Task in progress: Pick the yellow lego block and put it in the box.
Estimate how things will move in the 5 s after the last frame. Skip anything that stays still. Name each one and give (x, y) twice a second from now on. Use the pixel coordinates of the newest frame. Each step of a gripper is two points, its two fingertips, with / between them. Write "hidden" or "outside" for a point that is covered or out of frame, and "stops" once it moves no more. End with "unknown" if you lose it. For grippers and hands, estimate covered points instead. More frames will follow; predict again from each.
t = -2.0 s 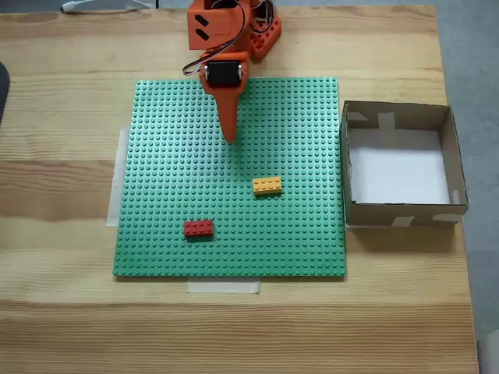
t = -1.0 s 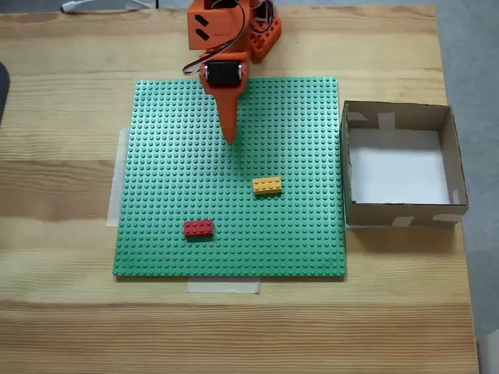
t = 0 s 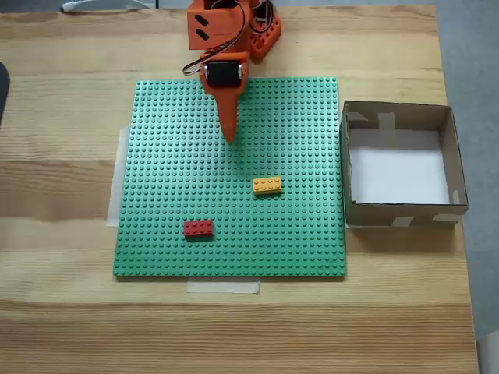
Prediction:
orange robot gripper: (230, 142)/(230, 139) (230, 142)/(230, 139) (230, 142)/(230, 139) (230, 142)/(230, 139) (230, 142)/(230, 139) (230, 142)/(230, 139) (232, 140)/(232, 137) (233, 137)/(233, 134) (233, 141)/(233, 137) (240, 152)/(239, 145) (253, 177)/(250, 156)

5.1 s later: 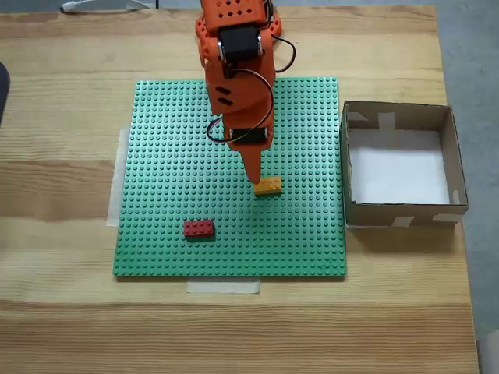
yellow lego block: (267, 185) (267, 185) (267, 185) (267, 186) (267, 187) (266, 185) (265, 180) (262, 171) (262, 158) (290, 152) (339, 144)
orange robot gripper: (256, 183)/(253, 158) (264, 194)/(261, 164) (268, 205)/(264, 171) (271, 213)/(266, 176) (272, 207)/(268, 178) (272, 199)/(268, 177) (272, 191)/(269, 174) (270, 182)/(267, 166) (271, 167)/(268, 152) (302, 159)/(296, 146) (354, 147)/(344, 137)

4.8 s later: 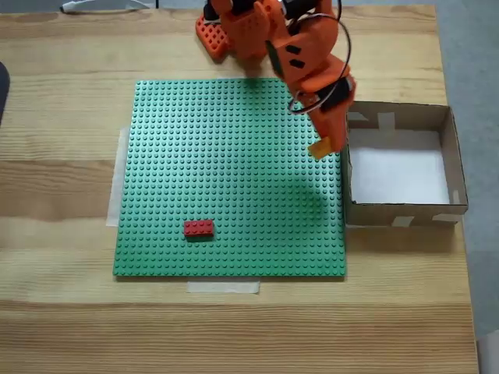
yellow lego block: (323, 146) (363, 140) (393, 144) (404, 157) (409, 163) (408, 164) (404, 163) (409, 179) (412, 189) stops
orange robot gripper: (338, 150)/(329, 139) (378, 143)/(368, 133) (408, 146)/(395, 137) (418, 161)/(403, 151) (422, 166)/(407, 158) (421, 167)/(406, 159) (418, 167)/(402, 159) (423, 175)/(400, 164) (424, 175)/(400, 163) (423, 156)/(413, 151) (400, 142)/(397, 139)

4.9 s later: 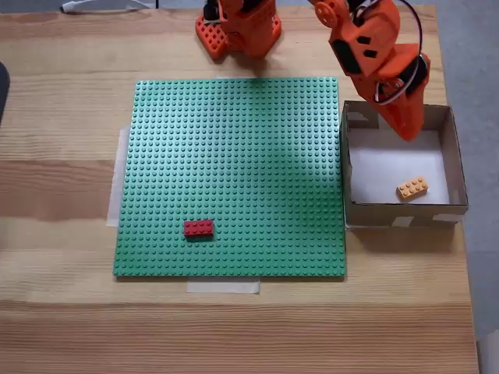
orange robot gripper: (410, 140)/(407, 138) (361, 148)/(359, 145) (313, 157)/(311, 153) (267, 163)/(266, 158) (241, 159)/(241, 154) (226, 157)/(226, 152) (222, 154)/(223, 149) (227, 144)/(227, 140) stops

